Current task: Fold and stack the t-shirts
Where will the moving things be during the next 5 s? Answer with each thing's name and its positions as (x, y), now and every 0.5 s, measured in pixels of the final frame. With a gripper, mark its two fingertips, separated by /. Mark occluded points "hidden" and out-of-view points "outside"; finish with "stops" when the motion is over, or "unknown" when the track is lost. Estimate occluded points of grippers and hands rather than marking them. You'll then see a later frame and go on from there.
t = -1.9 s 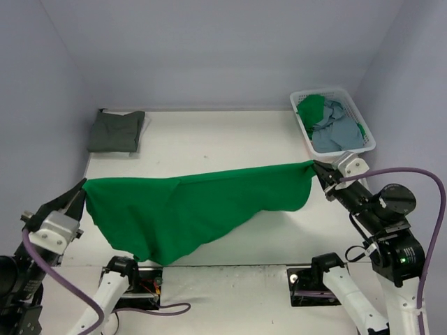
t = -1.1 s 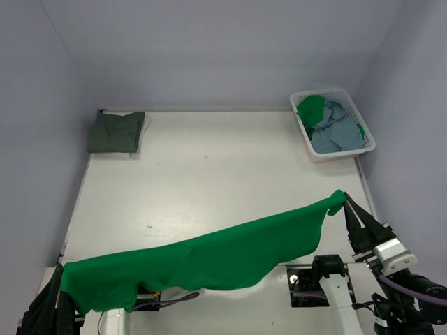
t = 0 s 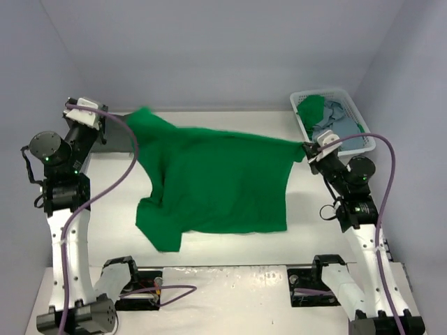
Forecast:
green t-shirt: (208, 181) (225, 190) (229, 191) (229, 192) (230, 192) (230, 192) (231, 191) (231, 192) (225, 197) (212, 203) (200, 209)
robot's left gripper: (105, 109)/(105, 109) (108, 114)/(108, 114) (160, 147)/(160, 147) (193, 171)/(193, 171) (200, 169)/(200, 169) (199, 166)/(199, 166) (192, 176)/(192, 176) (192, 178)/(192, 178) (179, 189)/(179, 189) (141, 223)/(141, 223) (158, 176)/(158, 176)
robot's right gripper: (303, 143)/(303, 143) (289, 144)/(289, 144) (276, 148)/(276, 148) (293, 153)/(293, 153) (308, 164)/(316, 157) (301, 157)/(314, 149) (304, 149)/(318, 141) (299, 146)/(313, 138) (293, 145)/(307, 136) (286, 146)/(300, 137) (262, 167)/(271, 159)

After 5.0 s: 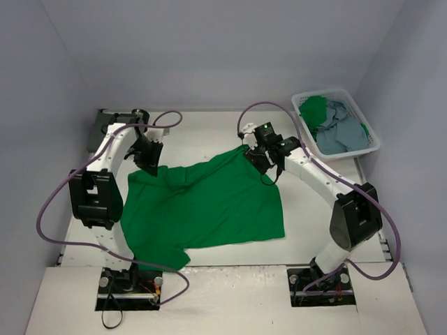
green t-shirt: (200, 209) (200, 209) (200, 209) (200, 209) (200, 209) (200, 209) (200, 209) (198, 207) (196, 200) (196, 198) (204, 194)
robot's left gripper: (156, 177)/(157, 178) (170, 190)/(171, 190) (173, 184)/(174, 185) (175, 181)/(183, 186) (179, 183)/(183, 186) (180, 186)/(185, 189) (181, 186)/(181, 186) (178, 157)/(178, 157) (165, 143)/(165, 143) (162, 133)/(170, 137) (152, 138)/(161, 142)
robot's right gripper: (263, 166)/(273, 157) (255, 188)/(257, 186) (251, 191)/(255, 186) (250, 193)/(255, 188) (250, 193)/(254, 188) (250, 194)/(254, 188) (250, 194)/(253, 190) (250, 193)/(251, 191) (250, 193)/(251, 192) (250, 193)/(252, 192) (259, 189)/(260, 188)

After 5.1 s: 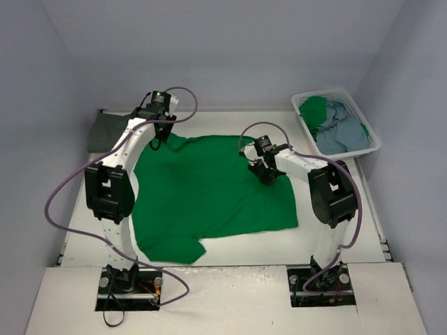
green t-shirt: (206, 193) (216, 192) stops
robot's left gripper: (148, 134)/(159, 138) (153, 161)/(163, 165) (154, 156)/(164, 161) (155, 153)/(165, 158) (156, 155)/(166, 160) (156, 154)/(166, 159) (157, 153)/(167, 158) (172, 147)/(180, 153) (184, 136)/(191, 143) (185, 142)/(192, 149) (187, 146)/(190, 149)
robot's right gripper: (266, 185)/(267, 184) (273, 183)/(280, 176) (275, 165)/(284, 157) (277, 142)/(283, 138) (277, 146)/(283, 142) (278, 146)/(283, 143) (279, 146)/(279, 146) stops

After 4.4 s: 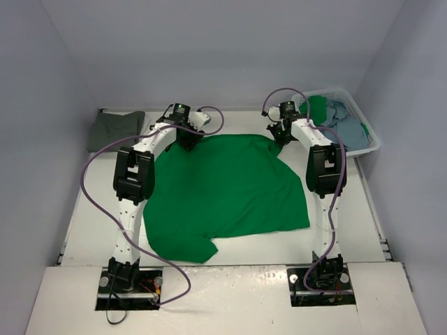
robot's left gripper: (185, 142)/(192, 149) (187, 146)/(191, 149) (188, 148)/(188, 148) (185, 145)/(185, 145) (182, 131)/(182, 131) (182, 137)/(182, 137) (183, 139)/(187, 143) (181, 137)/(187, 142) (156, 126)/(163, 128) (165, 132)/(172, 133) (167, 139)/(174, 141)
robot's right gripper: (278, 145)/(278, 145) (277, 145)/(277, 145) (277, 145)/(277, 145) (281, 143)/(281, 143) (276, 136)/(276, 136) (277, 123)/(277, 123) (282, 136)/(282, 136) (283, 139)/(283, 139) (282, 141)/(282, 141) (280, 143)/(280, 143) (279, 147)/(279, 147)

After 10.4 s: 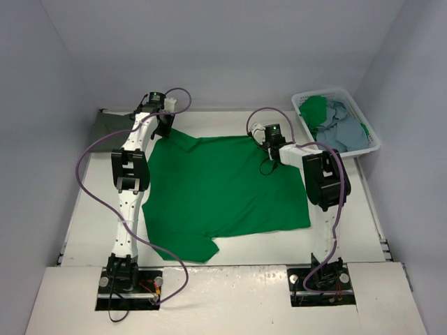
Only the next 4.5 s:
robot's left gripper: (165, 137)/(168, 137) (164, 136)/(168, 137) (166, 137)/(166, 137) (163, 131)/(164, 131) (161, 129)/(163, 129) (160, 132)/(166, 133) (163, 137)/(165, 137) (164, 137)/(164, 137) (164, 138)/(164, 138) (161, 127)/(161, 127)

